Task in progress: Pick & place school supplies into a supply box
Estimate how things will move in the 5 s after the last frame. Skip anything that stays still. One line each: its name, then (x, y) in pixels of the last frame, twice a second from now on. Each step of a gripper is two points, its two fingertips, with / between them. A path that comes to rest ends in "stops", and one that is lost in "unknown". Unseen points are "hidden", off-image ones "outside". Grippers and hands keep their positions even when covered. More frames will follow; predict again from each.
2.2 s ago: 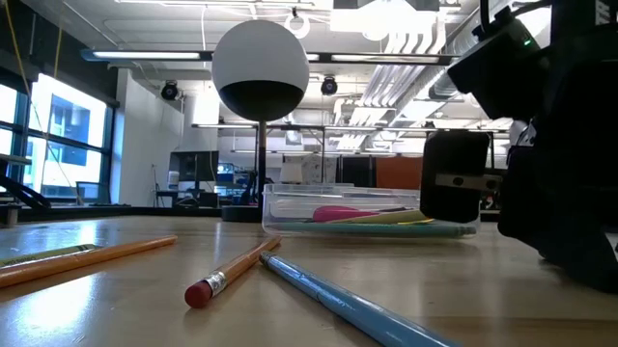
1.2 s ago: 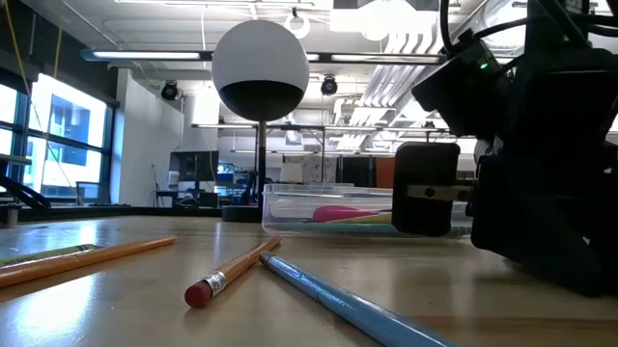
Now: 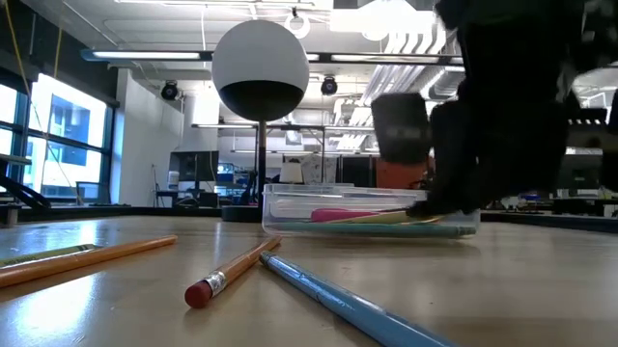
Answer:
black marker: (439, 205) (385, 184) (373, 195) (372, 214) stops
robot's right gripper: (452, 211)/(448, 210) (352, 154)/(350, 153) (345, 201)/(343, 199) (344, 188)/(340, 184) (363, 120)/(354, 118) (423, 74)/(402, 77) outside/(442, 8) (475, 97)/(409, 87) (412, 201)/(337, 179) (364, 208)/(303, 184) (321, 206)/(267, 181)

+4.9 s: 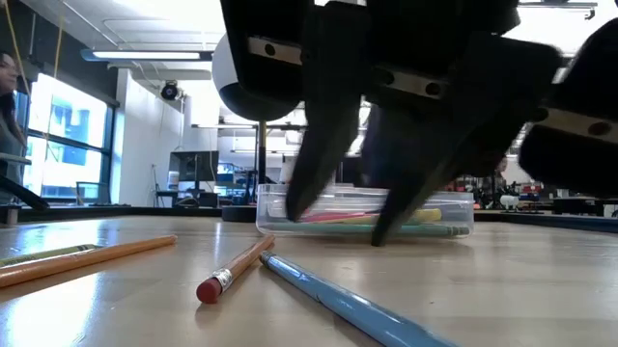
light blue pen: (351, 302) (351, 302) (351, 302) (417, 309) (554, 282) hidden hidden hidden hidden hidden hidden
robot's right gripper: (369, 237)/(309, 212) (286, 225)/(252, 204) (268, 214)/(267, 213) outside (431, 289)/(431, 289) (601, 57)/(600, 57) outside outside outside outside outside

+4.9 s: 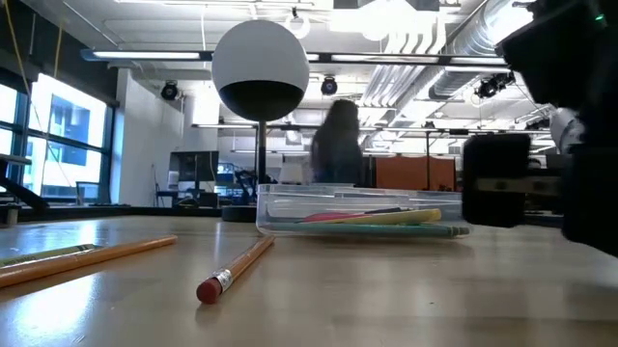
light blue pen: hidden (512, 294) (518, 295) (526, 297) (470, 206) (377, 130) (326, 165) (326, 203) (326, 218) stops
robot's right gripper: outside (519, 276)/(497, 269) (554, 345)/(524, 336) (547, 330)/(538, 328) (523, 151)/(520, 150) (375, 85)/(374, 85) (362, 172)/(362, 172) (360, 169)/(358, 167) (373, 98)/(369, 98) (398, 65)/(394, 66) outside

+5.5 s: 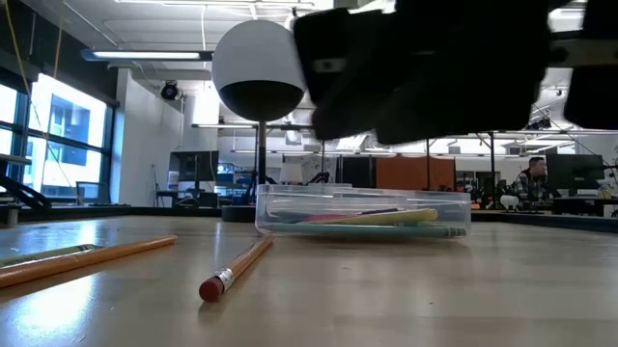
orange pencil with red eraser: (236, 269) (236, 269) (235, 269) (243, 274) (266, 288) (270, 291) (265, 293) (263, 293) (263, 293) (274, 265) (332, 123)
robot's right gripper: (373, 123)/(331, 119) (244, 223)/(212, 207) (226, 241)/(201, 227) (246, 314)/(217, 297) (242, 323)/(237, 320) (243, 322)/(203, 298) outside outside outside outside (302, 140)/(300, 141)

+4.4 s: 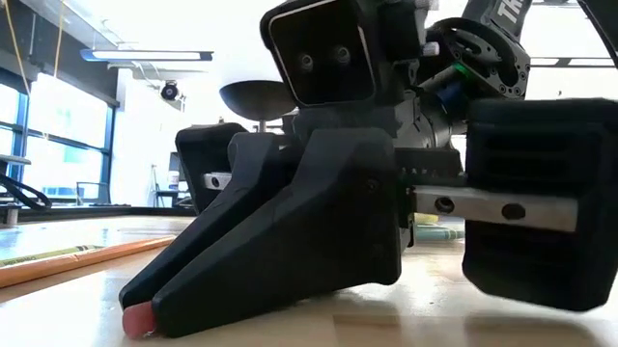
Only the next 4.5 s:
orange pencil with red eraser: (263, 293) (321, 151) (345, 95) (334, 143) (345, 152) (350, 210) (348, 216) stops
robot's left gripper: outside outside outside outside outside outside outside outside outside (35, 107)/(70, 79)
robot's right gripper: outside (271, 202)/(269, 202) (263, 77)/(262, 77) (275, 131)/(274, 131) (284, 138)/(284, 138) (284, 142)/(284, 143) (282, 97)/(280, 100) (311, 41)/(302, 44) (319, 68)/(311, 69) (334, 117)/(324, 116)

